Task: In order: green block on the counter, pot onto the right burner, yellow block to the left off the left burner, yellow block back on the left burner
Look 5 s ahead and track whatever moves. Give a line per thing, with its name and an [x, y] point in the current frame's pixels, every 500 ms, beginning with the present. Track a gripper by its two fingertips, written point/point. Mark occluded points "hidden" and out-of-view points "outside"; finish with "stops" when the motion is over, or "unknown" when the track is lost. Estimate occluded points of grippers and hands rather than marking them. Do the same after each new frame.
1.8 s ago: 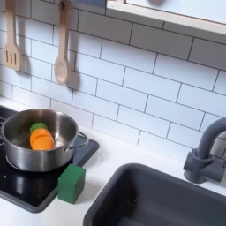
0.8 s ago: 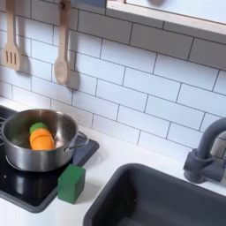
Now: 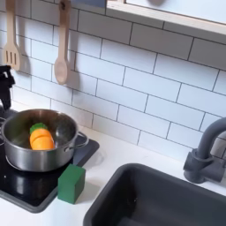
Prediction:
gripper: outside/[4, 101] outside/[17, 98] [7, 112]/[41, 106] outside/[37, 123] outside/[39, 136] outside/[33, 158] outside/[34, 184] outside/[26, 193] [9, 174]/[11, 174] [8, 130]/[8, 130] outside

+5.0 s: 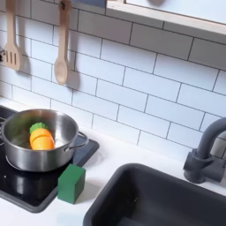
gripper: outside outside outside outside outside outside/[1, 21] outside/[1, 21] outside/[1, 21] outside outside outside

